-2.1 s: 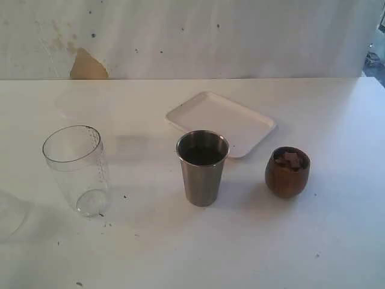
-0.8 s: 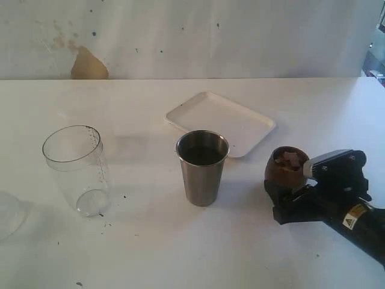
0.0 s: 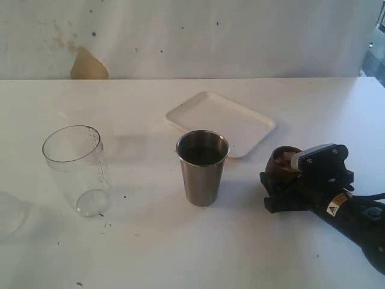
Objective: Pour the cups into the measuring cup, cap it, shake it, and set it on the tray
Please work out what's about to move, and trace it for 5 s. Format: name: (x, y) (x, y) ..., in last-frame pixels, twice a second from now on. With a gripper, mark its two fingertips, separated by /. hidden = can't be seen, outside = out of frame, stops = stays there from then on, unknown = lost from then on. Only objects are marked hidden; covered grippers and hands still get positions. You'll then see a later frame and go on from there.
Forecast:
brown wooden cup: (287, 172) (279, 170) (274, 111) (239, 66) (150, 71) (108, 95) (100, 95) (94, 93) (85, 92) (80, 90) (75, 89)
brown blocks and gold coins: (288, 162) (280, 161) (276, 99) (239, 52) (164, 47) hidden hidden hidden hidden (66, 90) (65, 95)
robot's right gripper: (262, 177)/(295, 165) (256, 177)/(288, 162) (261, 122)/(298, 108) (210, 76)/(249, 53) (111, 104)/(146, 73) (104, 113)/(121, 70) (98, 117)/(102, 69) (97, 118)/(95, 72) (95, 113)/(81, 67) (95, 105)/(73, 61) (93, 102)/(65, 60)

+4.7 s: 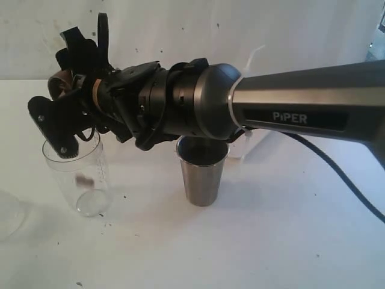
brown wooden cup: (77, 89) (74, 89) (69, 92) (69, 94) (73, 93) (66, 98) (74, 95) (71, 86) (69, 79) hidden hidden
brown blocks and gold coins: (66, 90) (64, 98) (57, 100) (57, 102) (62, 102) (57, 111) (88, 194) stops
robot's right gripper: (93, 103)/(69, 60) (94, 100)/(61, 61) (91, 100)/(52, 65) (90, 100)/(49, 67) (97, 97)/(54, 69) (92, 99)/(44, 76) (101, 95)/(54, 73) (102, 95)/(55, 73) (79, 87)/(47, 41) (83, 1)/outside (233, 36)/(275, 23)

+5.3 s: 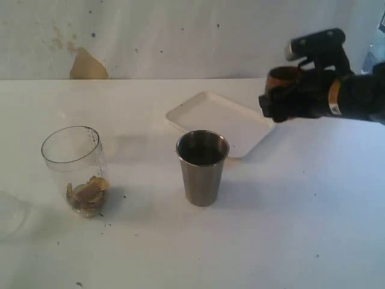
brown wooden cup: (285, 92) (296, 119) (295, 132) (290, 142) (287, 149) stops
robot's right gripper: (261, 102)/(297, 90) (275, 132)/(307, 119) (265, 146)/(294, 133) (263, 144)/(298, 129) (262, 77)/(302, 63) (196, 149)/(224, 116) (203, 161)/(236, 126) (199, 193)/(227, 159) (188, 192)/(216, 159) (184, 180)/(213, 150) (181, 174)/(210, 146)

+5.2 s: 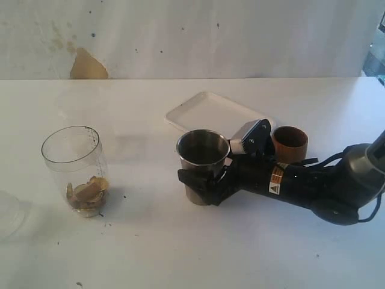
stainless steel cup: (203, 167) (203, 166) (204, 165) (194, 155) (171, 134) (147, 113) (118, 94) (97, 89) (91, 92) (88, 91) (89, 86)
robot's right gripper: (180, 173)/(210, 145) (179, 170)/(209, 142) (178, 165)/(208, 137) (179, 168)/(209, 141) (181, 170)/(201, 148) (158, 129)/(181, 105) (81, 103)/(108, 70) (81, 116)/(98, 74) (79, 114)/(87, 68) (81, 114)/(84, 66) (83, 99)/(84, 51)

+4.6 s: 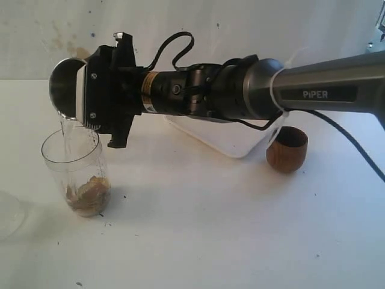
stainless steel cup: (88, 90) (90, 86) (91, 83) (86, 84) (86, 76) (158, 71) (218, 120) (245, 154) (250, 163) (251, 162) (252, 161)
brown blocks and gold coins: (88, 194) (88, 194) (88, 193) (86, 189) (85, 187) stops
robot's right gripper: (80, 109)/(82, 62) (86, 99)/(86, 52) (86, 101)/(77, 53) (86, 101)/(74, 54) (79, 98)/(83, 50) (136, 54)/(168, 47) (197, 120)/(221, 106) (219, 159)/(245, 136) (225, 167)/(250, 145) (220, 166)/(253, 144) (223, 150)/(260, 126)

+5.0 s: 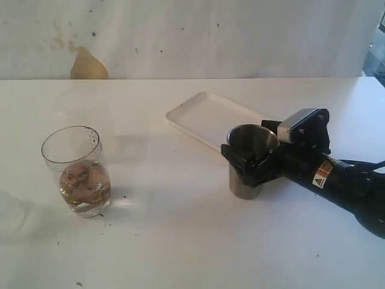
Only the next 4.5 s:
robot's right gripper: (223, 148)/(260, 125) (225, 119)/(266, 95) (270, 6)/(274, 3) outside outside outside outside outside stops

